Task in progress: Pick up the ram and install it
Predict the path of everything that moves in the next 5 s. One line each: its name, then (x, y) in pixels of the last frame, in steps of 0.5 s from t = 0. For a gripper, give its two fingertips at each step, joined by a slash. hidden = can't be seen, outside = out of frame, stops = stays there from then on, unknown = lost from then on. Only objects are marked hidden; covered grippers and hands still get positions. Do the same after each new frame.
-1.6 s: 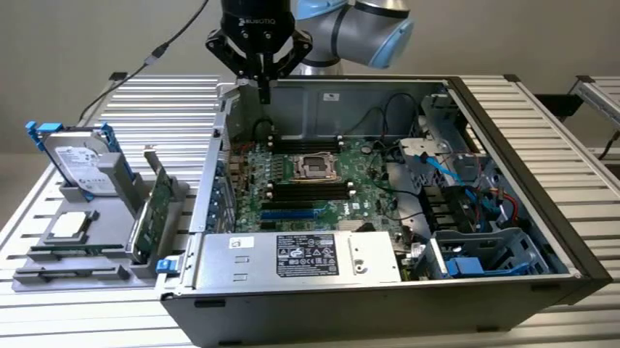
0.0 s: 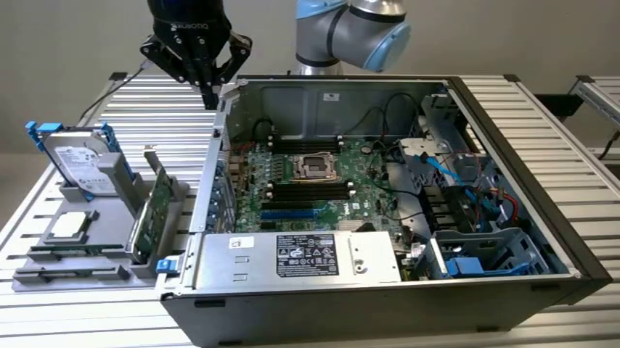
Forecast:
gripper: (209, 105)/(209, 105) (192, 110)/(191, 110) (173, 115)/(173, 115) (154, 121)/(154, 121) (135, 128)/(135, 128) (116, 135)/(116, 135) (100, 144)/(99, 144) (86, 152)/(86, 152) (74, 159)/(73, 159) (63, 167)/(62, 167) (54, 175)/(53, 175)

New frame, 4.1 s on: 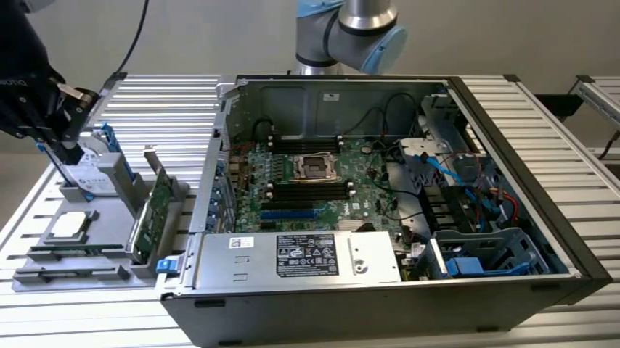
gripper: (71, 160)/(71, 160) (61, 169)/(60, 169) (52, 177)/(52, 177) (44, 184)/(44, 184) (38, 191)/(37, 191) (30, 196)/(29, 196) stops

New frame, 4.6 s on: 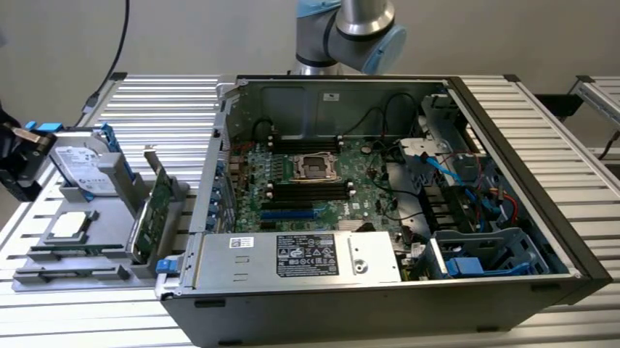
gripper: (29, 197)/(29, 197) (29, 198)/(29, 199) (29, 200)/(29, 200) (30, 202)/(29, 202) (31, 204)/(30, 204) (31, 206)/(31, 207) (32, 209)/(32, 209) (34, 212)/(33, 212) (37, 215)/(36, 216) (39, 219)/(39, 219) (42, 222)/(42, 223)

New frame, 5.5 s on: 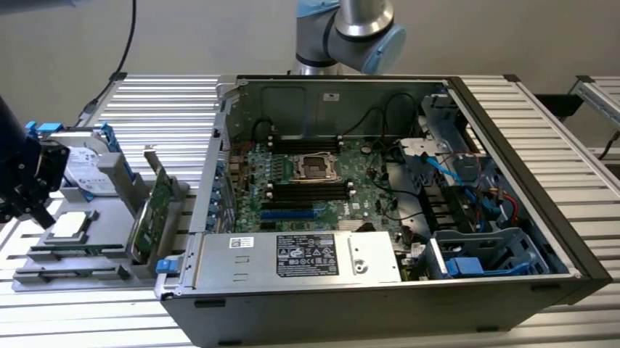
gripper: (43, 225)/(43, 225) (44, 226)/(43, 226) (44, 227)/(44, 227) (45, 228)/(44, 228) (45, 229)/(45, 229) (46, 230)/(45, 230) (46, 231)/(46, 231) (48, 228)/(44, 234) (50, 225)/(41, 241) (47, 231)/(37, 248) (49, 237)/(39, 255)

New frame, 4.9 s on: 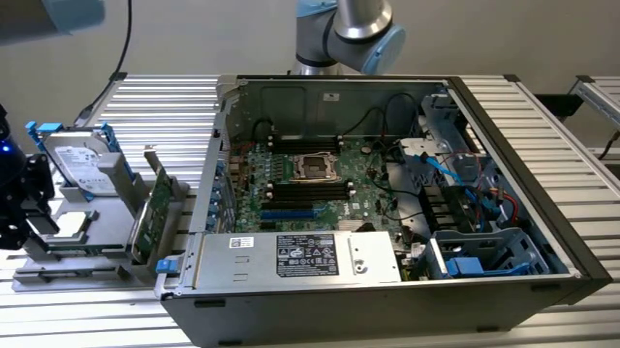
gripper: (49, 236)/(38, 254) (51, 242)/(42, 259) (56, 245)/(47, 263) (60, 249)/(52, 266) (65, 252)/(58, 269) (69, 256)/(61, 273) (71, 260)/(65, 277) (73, 264)/(66, 281) (73, 267)/(67, 284) stops

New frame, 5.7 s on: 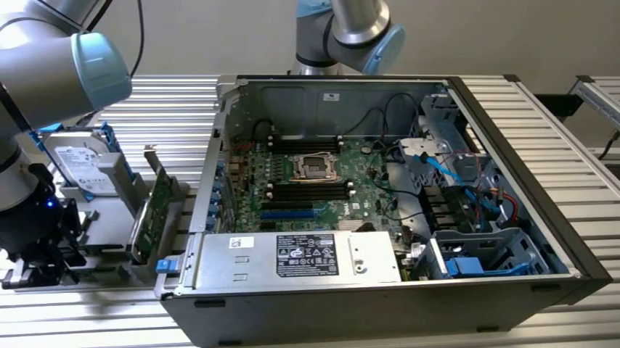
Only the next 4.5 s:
green RAM stick: (69, 273) (69, 273) (69, 273) (69, 273) (68, 272) (67, 270) (62, 265) (56, 259) (54, 252) (52, 247)
gripper: (77, 268)/(70, 285) (75, 273)/(72, 280) (74, 275)/(73, 278) (74, 275)/(73, 278) (74, 275)/(73, 278) (73, 274)/(72, 277) (67, 269)/(66, 271) (59, 261)/(57, 264) (53, 253)/(52, 255) (56, 245)/(54, 248)

